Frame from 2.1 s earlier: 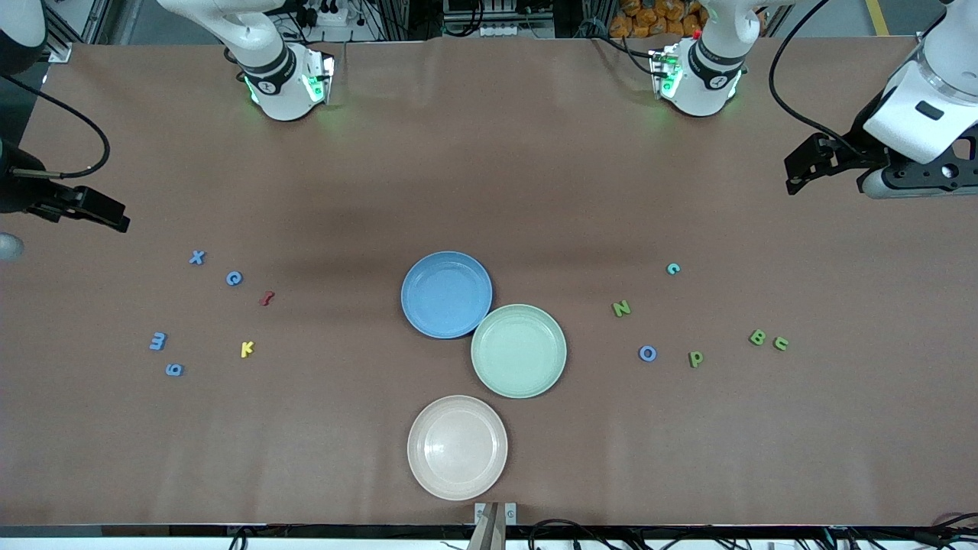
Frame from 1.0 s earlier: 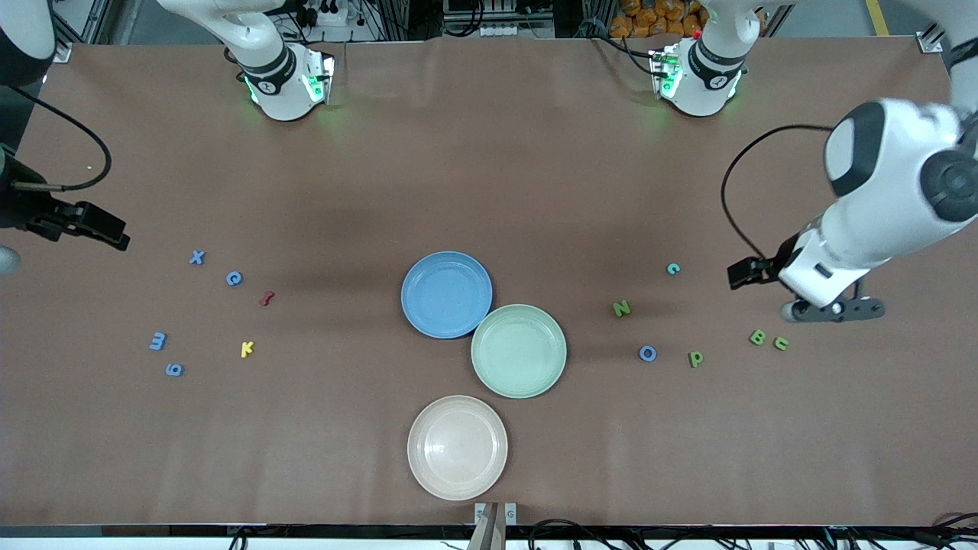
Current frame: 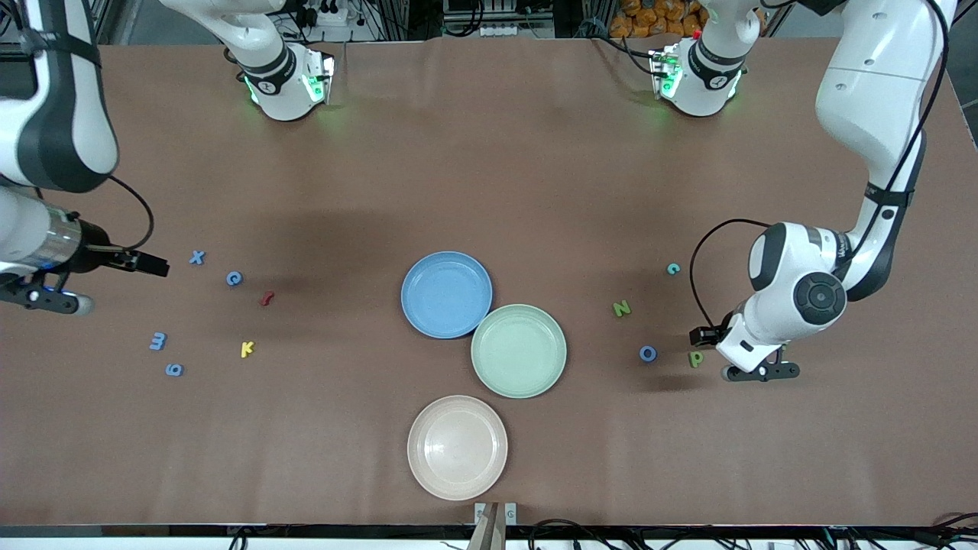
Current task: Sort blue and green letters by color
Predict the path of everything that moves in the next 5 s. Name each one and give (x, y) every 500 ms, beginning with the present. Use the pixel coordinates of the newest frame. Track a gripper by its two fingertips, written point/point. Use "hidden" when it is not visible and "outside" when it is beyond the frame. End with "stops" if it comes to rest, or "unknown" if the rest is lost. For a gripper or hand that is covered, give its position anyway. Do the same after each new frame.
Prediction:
blue letter X: (197, 257) (197, 257) (197, 257) (197, 257) (197, 257) hidden hidden hidden hidden hidden (445, 307)
green letter P: (695, 359) hidden hidden hidden hidden hidden hidden hidden (515, 332) stops
robot's left gripper: (697, 343)/(732, 340) (692, 355)/(723, 352) (686, 360)/(713, 357) (691, 361)/(703, 360) (672, 373)/(684, 373) (583, 348)/(595, 348) (544, 328)/(556, 328) (537, 338)/(571, 336) (638, 351)/(684, 356) (702, 332)/(745, 346) (740, 325)/(781, 344)
robot's right gripper: (117, 260)/(165, 270) (152, 243)/(191, 251) (150, 239)/(186, 245) (169, 253)/(203, 259) (174, 255)/(208, 260) (190, 257)/(202, 259) (192, 257)/(204, 259) (234, 268)/(247, 272) (327, 285)/(339, 290) (403, 303)/(416, 307) (434, 286)/(464, 295)

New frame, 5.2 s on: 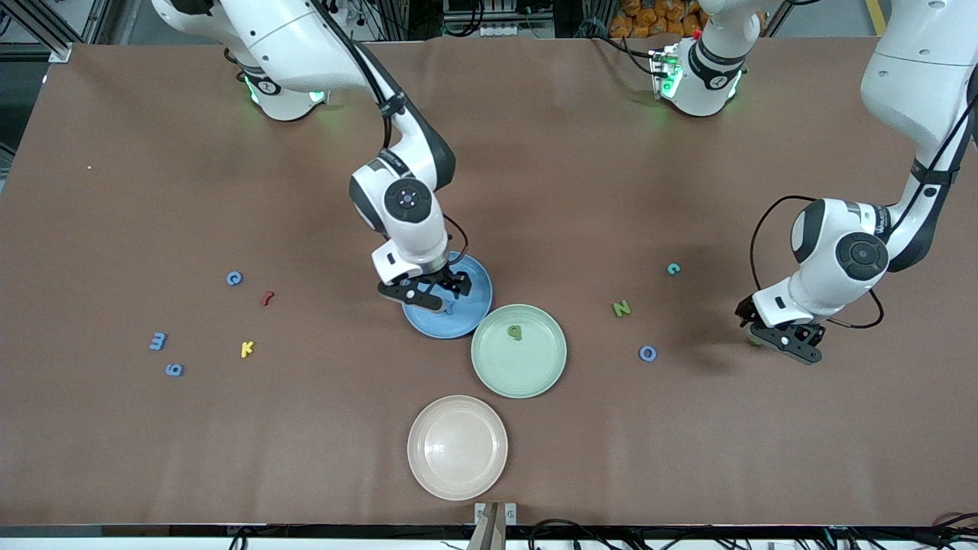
robot's left gripper: (744, 325)/(785, 344) (739, 327)/(778, 345) (733, 329)/(770, 345) (737, 329)/(772, 343) (739, 329)/(768, 341) (747, 333)/(759, 338) (733, 332)/(744, 337) (651, 337)/(663, 340) (549, 310)/(561, 311) (532, 327)/(553, 327) (564, 353)/(607, 353)
robot's right gripper: (418, 283)/(456, 294) (338, 301)/(379, 312) (245, 290)/(286, 297) (196, 277)/(236, 282) (198, 271)/(236, 276) (206, 275)/(243, 280) (220, 279)/(239, 281) (225, 282)/(239, 284) (252, 292)/(265, 296) (326, 300)/(339, 307) (407, 300)/(420, 307)

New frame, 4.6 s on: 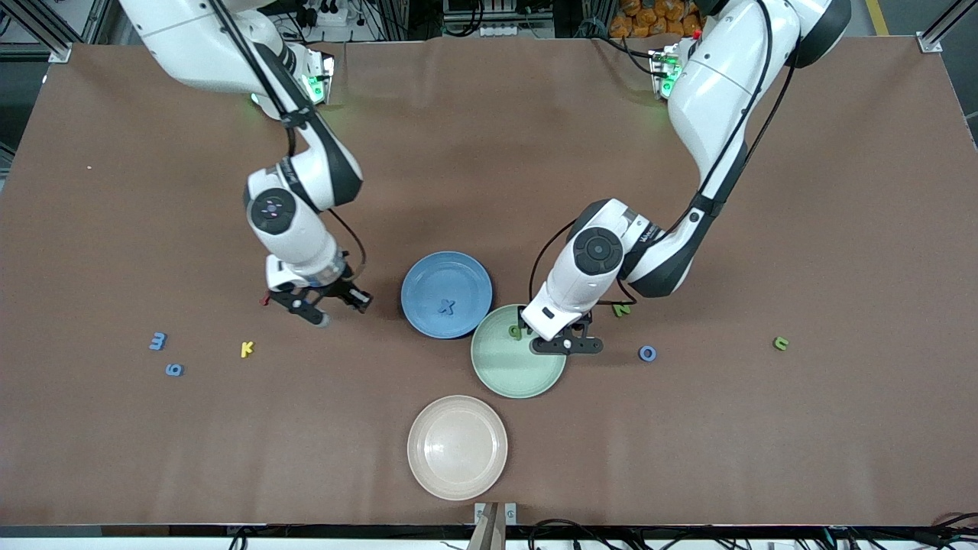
robot's left gripper: (530, 330)/(557, 330) (592, 360)/(635, 362) (692, 348)/(733, 361) (741, 336)/(780, 355) (755, 332)/(791, 351) (761, 335)/(793, 352) (762, 336)/(792, 352) (768, 335)/(794, 349) (778, 341)/(789, 347) (746, 349)/(758, 354) (625, 340)/(638, 341)
robot's right gripper: (348, 302)/(361, 309) (420, 296)/(433, 302) (418, 287)/(449, 302) (318, 313)/(353, 330) (207, 330)/(242, 345) (135, 317)/(175, 324) (130, 322)/(169, 327) (134, 333)/(173, 338) (141, 337)/(167, 341) (152, 342)/(162, 344) (198, 348)/(208, 351)

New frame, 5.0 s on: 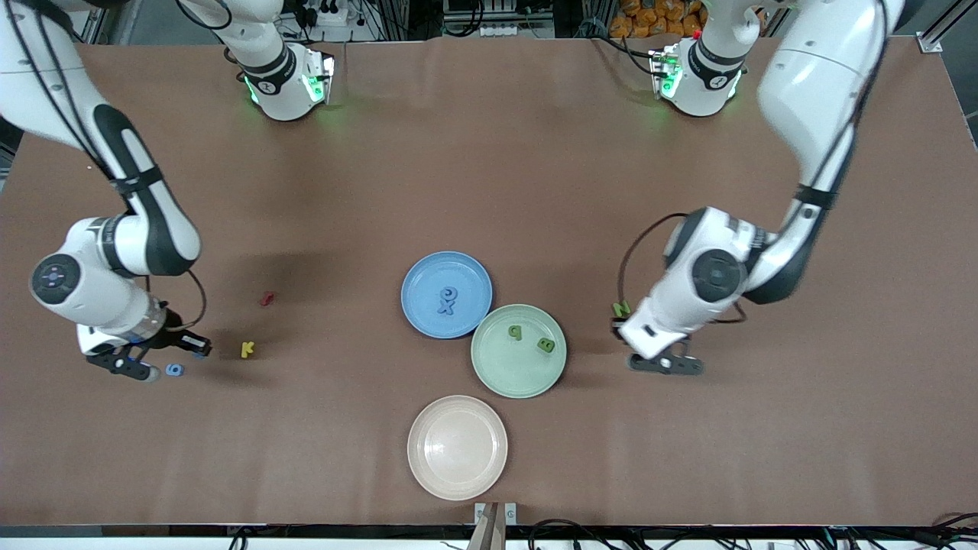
blue letter E: hidden (301, 345) (403, 309) (454, 283) (465, 278) stops
robot's left gripper: (627, 340)/(640, 341) (536, 333)/(549, 331) (532, 346)/(571, 338) (607, 347)/(646, 331) (612, 328)/(648, 313) (609, 322)/(642, 309) (607, 316)/(637, 305) (614, 314)/(626, 309) (574, 326)/(587, 321) (522, 333)/(537, 328) (572, 379)/(614, 365)
robot's right gripper: (196, 348)/(207, 351) (294, 343)/(305, 346) (399, 305)/(410, 308) (447, 281)/(467, 284) (369, 315)/(409, 325) (249, 353)/(289, 363) (167, 355)/(209, 359) (143, 347)/(185, 347) (155, 358)/(195, 358) (160, 365)/(195, 365) (166, 368)/(181, 368)

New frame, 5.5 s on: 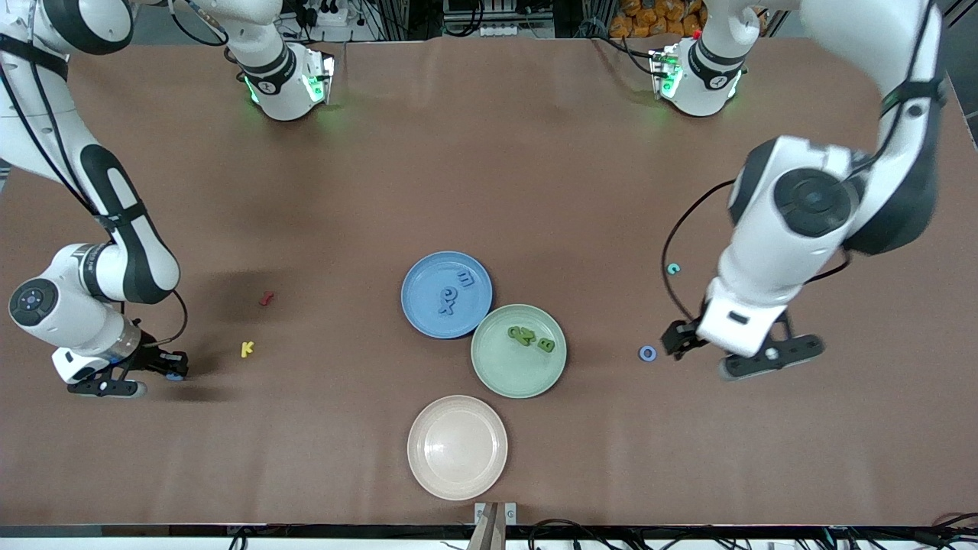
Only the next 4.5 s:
blue letter G: (174, 370) hidden hidden hidden hidden (458, 310) stops
robot's left gripper: (678, 354)/(730, 340) (765, 291)/(827, 279) (835, 255)/(896, 240) (833, 238)/(894, 225) (805, 228)/(867, 218) (807, 221)/(870, 213) (806, 219)/(870, 211) (810, 217)/(874, 210) stops
robot's right gripper: (169, 371)/(184, 372) (234, 359)/(250, 361) (364, 322)/(380, 321) (434, 293)/(453, 289) (380, 319)/(424, 315) (244, 357)/(289, 357) (129, 340)/(180, 343) (57, 260)/(119, 268) (22, 171)/(87, 178) (27, 197)/(88, 206)

